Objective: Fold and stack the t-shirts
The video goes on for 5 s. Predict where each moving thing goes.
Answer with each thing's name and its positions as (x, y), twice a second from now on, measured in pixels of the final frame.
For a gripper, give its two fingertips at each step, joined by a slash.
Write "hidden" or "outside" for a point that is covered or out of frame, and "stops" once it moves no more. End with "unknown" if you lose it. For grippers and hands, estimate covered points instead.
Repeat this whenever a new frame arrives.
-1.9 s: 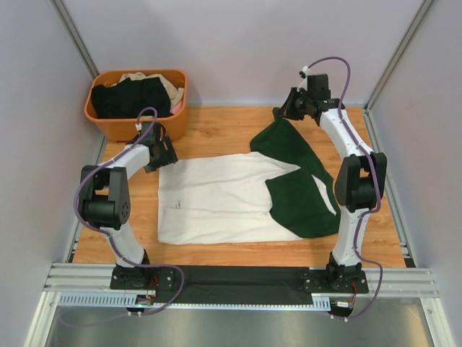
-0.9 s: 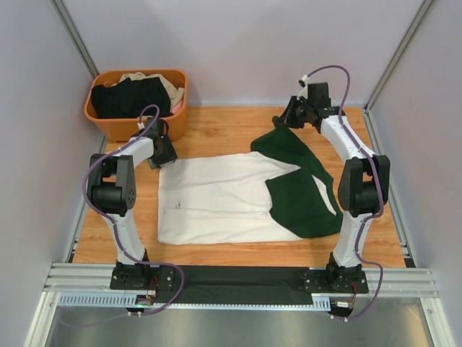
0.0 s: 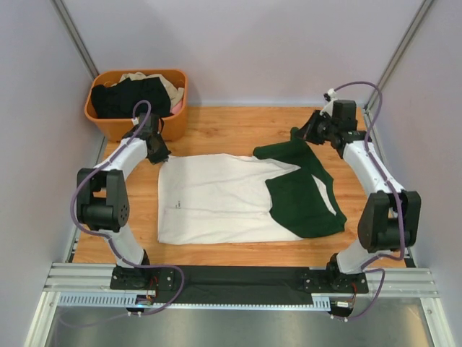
white and green t-shirt: (250, 195) (250, 203) (254, 208) (254, 208) (251, 206) (244, 198) (237, 189) (235, 186) stops
robot's left gripper: (166, 160)/(166, 160) (164, 176)/(164, 176) (160, 190)/(164, 188) (151, 191)/(160, 185) (179, 198)/(184, 196) (190, 205)/(194, 203) (220, 229)/(224, 228) (214, 236)/(218, 236) (196, 225)/(203, 226) (187, 215)/(209, 216) (197, 221)/(216, 221)
robot's right gripper: (295, 134)/(295, 134) (323, 149)/(323, 149) (327, 178)/(328, 178) (325, 183)/(335, 196) (287, 201)/(298, 212) (267, 171)/(275, 180) (244, 135)/(251, 141) (238, 133)/(247, 138) (247, 114)/(260, 120) (273, 180)/(288, 185) (273, 214)/(286, 217)

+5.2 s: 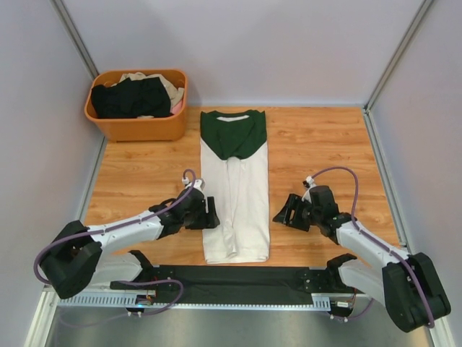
white and green t-shirt: (235, 186) (235, 186) (235, 186) (235, 185) (234, 177) (233, 163) stops
robot's left gripper: (203, 222)/(219, 222) (200, 237)/(214, 236) (207, 248)/(219, 247) (209, 251)/(209, 251) (207, 231)/(207, 231) (203, 190)/(203, 190) (198, 173)/(207, 169) (189, 165)/(198, 161) (201, 191)/(209, 189) (203, 201)/(209, 199) (202, 202)/(207, 201)
robot's right gripper: (273, 219)/(285, 223) (267, 240)/(277, 243) (264, 252)/(271, 255) (268, 254)/(268, 254) (271, 234)/(271, 234) (269, 188)/(269, 188) (261, 158)/(269, 161) (260, 157)/(268, 159) (229, 187)/(235, 187) (229, 190)/(234, 190) (225, 149)/(232, 149)

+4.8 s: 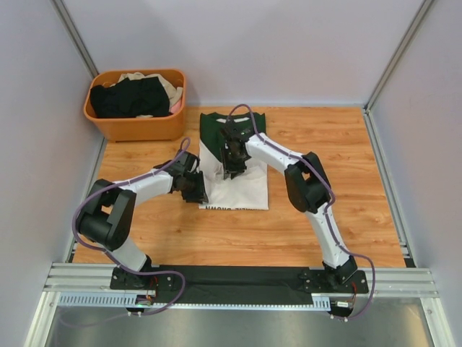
white and green t-shirt: (233, 161) (230, 165) (230, 165) (230, 165) (230, 165) (230, 165) (230, 165) (231, 165) (234, 178) (236, 194) (237, 193)
robot's left gripper: (203, 202)/(208, 201) (192, 205)/(204, 203) (200, 172)/(212, 171) (205, 166)/(216, 165) (182, 169)/(196, 167) (183, 205)/(198, 202) (192, 212)/(205, 208) (202, 210)/(202, 210) (202, 215)/(202, 215) (197, 216)/(197, 216) (203, 188)/(203, 188)
robot's right gripper: (227, 178)/(233, 177) (246, 134)/(256, 135) (264, 192)/(272, 193) (267, 197)/(275, 197) (266, 202)/(275, 202) (256, 207)/(268, 209) (255, 211)/(263, 213) (258, 213)/(258, 213) (269, 215)/(269, 215) (279, 220)/(279, 220) (281, 199)/(281, 199)

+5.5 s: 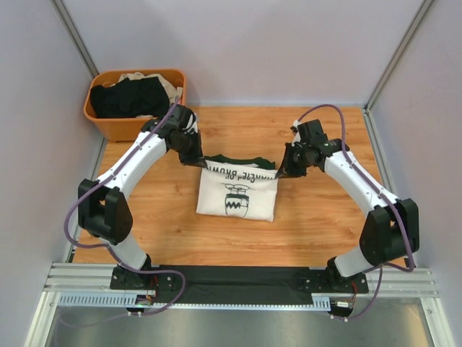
white and green t-shirt: (238, 188) (243, 172) (249, 166) (250, 166) (255, 163) (299, 141) (328, 127) (332, 126) stops
robot's left gripper: (205, 166)/(205, 166) (207, 146)/(211, 144) (197, 144)/(215, 135) (186, 159)/(207, 153) (164, 192)/(187, 188) (153, 198)/(177, 197) (150, 197)/(174, 196) (147, 196)/(171, 195) (139, 195)/(164, 192) stops
robot's right gripper: (278, 176)/(278, 176) (275, 155)/(275, 155) (275, 150)/(294, 160) (275, 146)/(290, 154) (270, 152)/(270, 152) (328, 125)/(328, 125) (345, 106)/(365, 112) (354, 103)/(373, 113) (334, 147)/(350, 159) (336, 131)/(351, 142) (336, 132)/(351, 143)

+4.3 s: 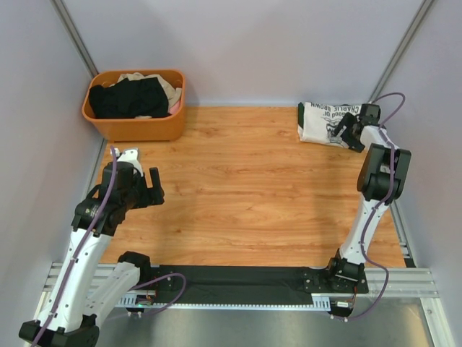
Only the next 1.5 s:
robot's right gripper: (335, 136)/(350, 147) (339, 125)/(354, 136) (313, 136)/(330, 146) (275, 205)/(293, 207)

